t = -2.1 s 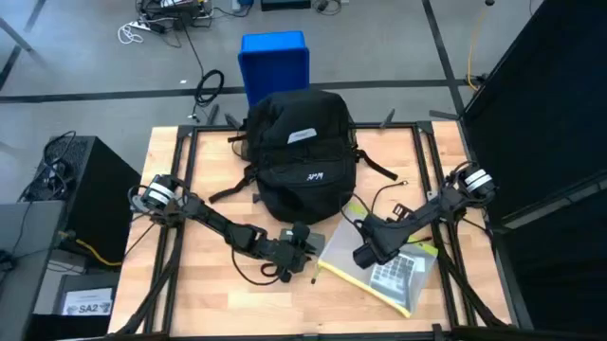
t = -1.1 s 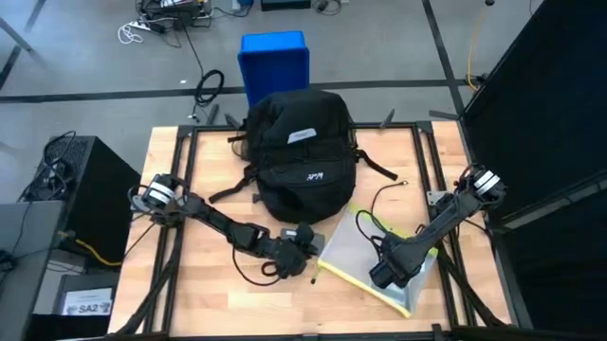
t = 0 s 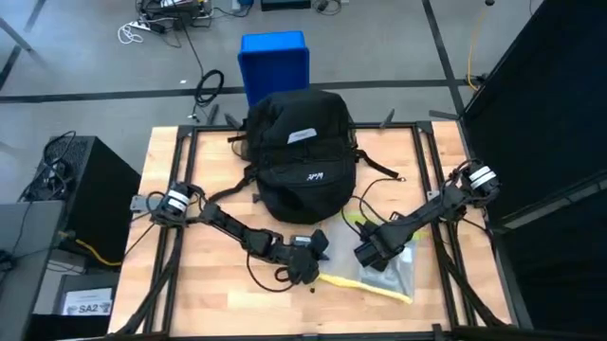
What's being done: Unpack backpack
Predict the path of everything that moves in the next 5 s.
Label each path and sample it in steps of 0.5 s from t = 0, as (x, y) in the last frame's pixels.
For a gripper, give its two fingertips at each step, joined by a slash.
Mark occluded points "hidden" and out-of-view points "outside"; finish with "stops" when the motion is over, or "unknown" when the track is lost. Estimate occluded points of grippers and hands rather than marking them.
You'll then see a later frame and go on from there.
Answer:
mesh pouch with yellow zipper: (370, 258) (349, 258) (337, 258) (340, 256) (341, 252) (344, 246) stops
silver calculator: (384, 267) (358, 264) (348, 264) (352, 261) (357, 255) (358, 247) stops
black pen: (401, 278) (377, 274) (366, 275) (367, 274) hidden hidden hidden hidden hidden hidden hidden
black USB cable: (372, 193) (360, 194) (358, 200) (358, 199) (358, 199) (360, 194) stops
left gripper: (329, 259)/(320, 273) (311, 260)/(306, 269) (299, 261)/(296, 266) (302, 255)/(300, 260) (307, 245)/(306, 251) (308, 245)/(307, 250) (309, 245)/(308, 250) (310, 245)/(309, 250) (312, 248)/(311, 257) (316, 250)/(314, 259) (317, 251)/(316, 255)
right gripper: (357, 223)/(369, 221) (340, 216)/(346, 212) (325, 212)/(332, 209) (314, 278)/(322, 260) (310, 269)/(315, 254) (315, 261)/(319, 247) (311, 263)/(316, 245) (309, 265)/(315, 246) (313, 260)/(316, 252) (314, 260)/(316, 254) (318, 259)/(320, 253)

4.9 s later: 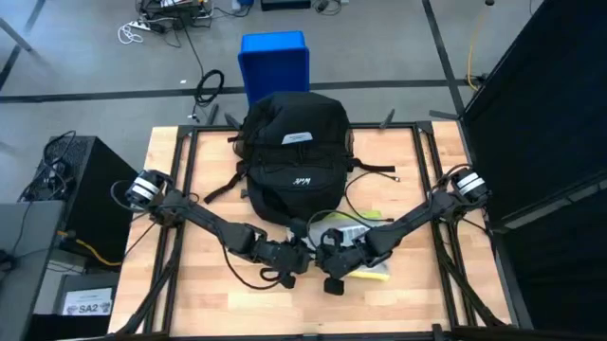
mesh pouch with yellow zipper: (346, 242) (345, 243) (333, 238) (329, 236) (327, 243) (326, 244) (324, 247) stops
silver calculator: (360, 245) (361, 244) (354, 237) (346, 237) (342, 251) (342, 252) (343, 253) (343, 254) (342, 256) stops
left gripper: (317, 252)/(316, 256) (316, 248)/(315, 251) (305, 238)/(303, 241) (294, 242)/(293, 246) (291, 250)/(290, 253) (294, 249)/(289, 259) (300, 255)/(295, 268) (313, 268)/(307, 281) (323, 276)/(318, 289) (330, 270)/(325, 285) (329, 254)/(326, 273)
right gripper: (314, 260)/(316, 254) (335, 256)/(337, 251) (359, 254)/(362, 249) (375, 252)/(377, 248) (366, 264)/(370, 253) (346, 277)/(348, 263) (348, 277)/(349, 265) (346, 281)/(347, 266) (338, 291)/(340, 276) (335, 284)/(335, 270) (339, 289)/(337, 277)

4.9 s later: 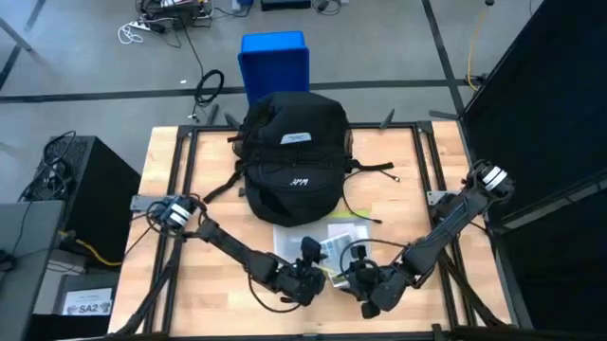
silver calculator: (341, 260) (343, 257) (343, 255) (342, 254) (340, 255) (336, 258) (338, 263) (341, 269) (342, 275) (359, 262) (376, 250)
left gripper: (328, 256)/(325, 275) (330, 249)/(329, 265) (329, 247)/(329, 261) (328, 244)/(330, 257) (324, 238)/(325, 247) (320, 233)/(321, 240) (318, 230)/(319, 236) stops
right gripper: (340, 289)/(338, 276) (336, 292)/(335, 281) (338, 281)/(337, 270) (340, 270)/(339, 259) (335, 271)/(331, 264) (332, 280)/(327, 274) (341, 287)/(336, 280) (346, 292)/(342, 285) (348, 296)/(343, 290) (357, 275)/(356, 269) (366, 254)/(369, 248)

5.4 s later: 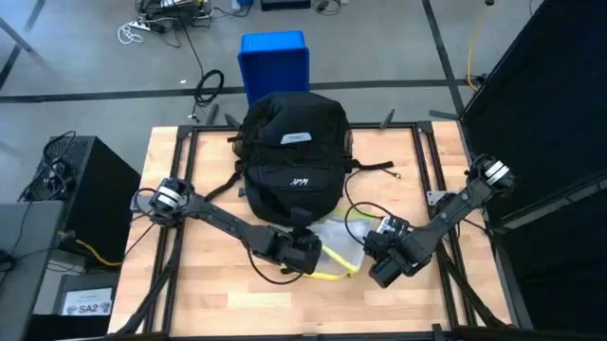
black backpack: (294, 158) (294, 158) (294, 158) (294, 158) (294, 158) (294, 158) (291, 157) (285, 157) (278, 159) stops
mesh pouch with yellow zipper: (326, 242) (328, 241) (329, 238) (332, 236) (334, 231) (337, 228) stops
black USB cable: (359, 190) (359, 189) (359, 185) (359, 182) (359, 177) stops
left gripper: (315, 233)/(317, 239) (321, 233)/(323, 239) (326, 233)/(327, 239) (326, 236)/(328, 242) (322, 246)/(326, 256) (318, 241)/(315, 256) (314, 217)/(311, 230) (304, 200)/(302, 210) (278, 196)/(273, 201) (264, 195)/(259, 196) (309, 193)/(306, 198)
right gripper: (373, 237)/(379, 231) (345, 267)/(350, 253) (322, 268)/(329, 255) (339, 247)/(347, 236) (346, 242)/(356, 233) stops

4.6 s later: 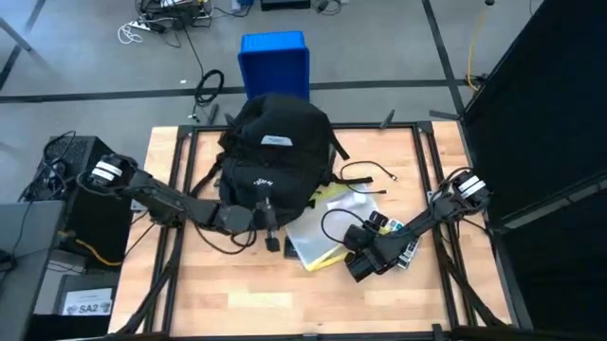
black backpack: (275, 160) (275, 160) (275, 162) (286, 185) (280, 178) (269, 174) (262, 172) stops
mesh pouch with yellow zipper: (336, 226) (336, 226) (336, 228) (322, 256) (321, 249) (321, 248) (321, 247) (320, 246) (318, 243) (316, 240) (313, 237)
gray smartphone: (307, 249) (307, 249) (307, 250) (306, 273) stops
left gripper: (267, 197)/(265, 200) (320, 192)/(317, 197) (321, 188)/(320, 196) (317, 230)/(314, 236) (315, 214)/(313, 220) (299, 197)/(298, 204) (284, 186)/(282, 192) (286, 192)/(284, 198) (304, 204)/(302, 212) (309, 203)/(308, 210) (315, 201)/(315, 209)
right gripper: (346, 240)/(357, 231) (345, 242)/(356, 233) (348, 244)/(358, 236) (346, 246)/(357, 238) (346, 247)/(357, 239) (346, 248)/(357, 239) (346, 248)/(357, 240) (343, 248)/(353, 239) (334, 244)/(343, 234) (325, 234)/(333, 224) (316, 225)/(323, 215)

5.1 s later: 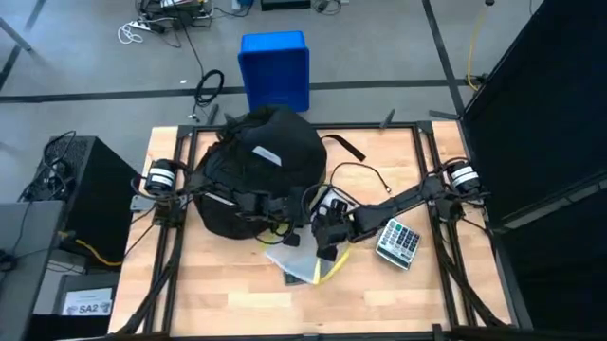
left gripper: (316, 201)/(316, 208) (316, 201)/(316, 208) (315, 201)/(315, 208) (312, 203)/(312, 210) (311, 205)/(311, 211) (310, 205)/(310, 211) (310, 205)/(310, 211) (311, 212)/(311, 221) stops
right gripper: (314, 223)/(321, 213) (312, 216)/(318, 208) (315, 216)/(319, 211) (322, 228)/(325, 225) (338, 247)/(341, 243) (349, 258)/(351, 254) (341, 249)/(348, 234) (332, 231)/(341, 217) (326, 218)/(336, 206) stops

